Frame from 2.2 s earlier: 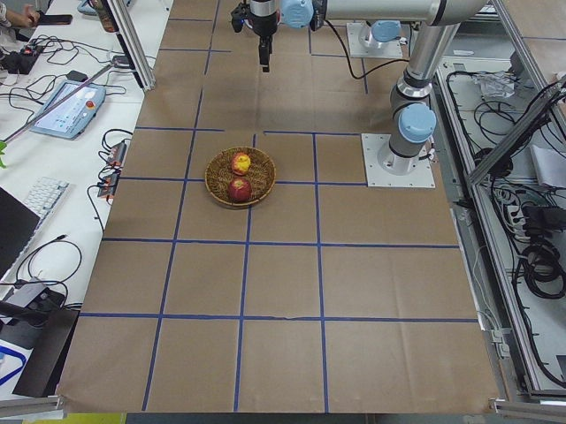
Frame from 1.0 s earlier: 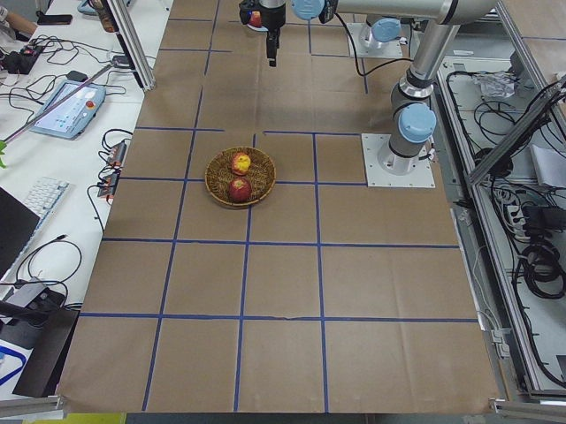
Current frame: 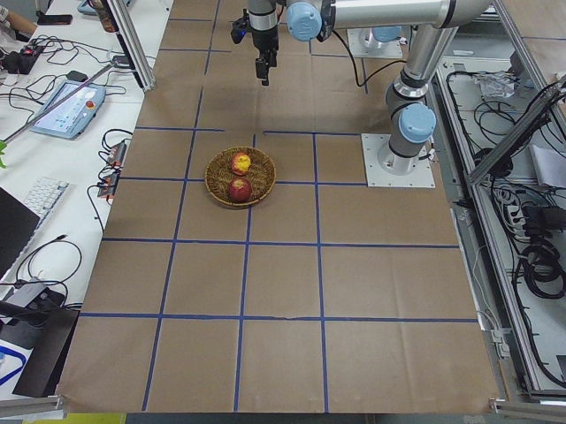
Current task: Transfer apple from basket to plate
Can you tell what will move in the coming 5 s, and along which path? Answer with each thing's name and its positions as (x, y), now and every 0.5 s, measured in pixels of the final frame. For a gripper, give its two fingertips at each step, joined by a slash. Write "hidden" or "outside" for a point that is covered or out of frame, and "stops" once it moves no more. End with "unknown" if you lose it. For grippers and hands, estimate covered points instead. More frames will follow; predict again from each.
yellow-red apple: (241, 163) (241, 163) (241, 163) (241, 163) (241, 163) (242, 156) (247, 132) (251, 109) (256, 88) (262, 73) (263, 75)
robot's left gripper: (267, 84)/(274, 67) (250, 120)/(259, 103) (244, 140)/(254, 123) (240, 162)/(250, 145) (240, 168)/(250, 151) (240, 173)/(250, 156) (240, 168)/(247, 157) (246, 134)/(251, 124) (259, 94)/(261, 85) (266, 80)/(266, 71) (267, 82)/(267, 74)

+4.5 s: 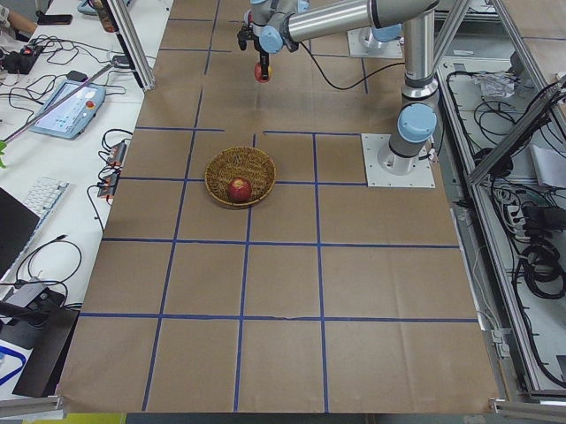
robot's left gripper: (267, 80)/(266, 71) (267, 83)/(267, 74) (267, 85)/(267, 75) (267, 85)/(267, 75) (266, 81)/(266, 68) (268, 70)/(270, 55) (279, 68)/(281, 52) (281, 70)/(283, 52) stops
robot's right gripper: outside outside outside outside outside outside outside (256, 18)/(258, 6) (253, 52)/(256, 40) (257, 76)/(260, 64) (262, 87)/(264, 75)

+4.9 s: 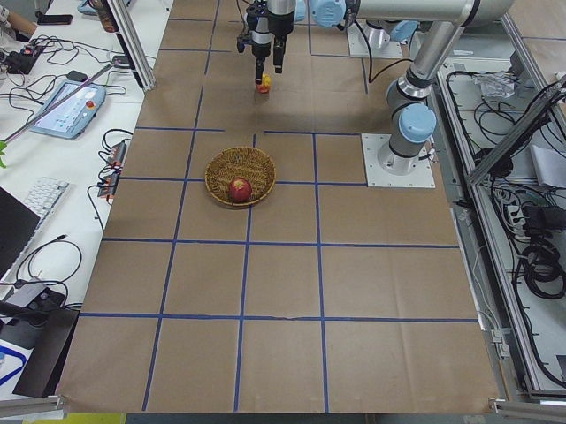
robot's right gripper: (261, 86)/(263, 73) (265, 94)/(267, 81) (260, 89)/(262, 80) (253, 71)/(255, 63) (255, 28)/(256, 21) (265, 2)/outside outside (264, 1)/outside (264, 4)/outside (264, 6)/outside (263, 5)/outside

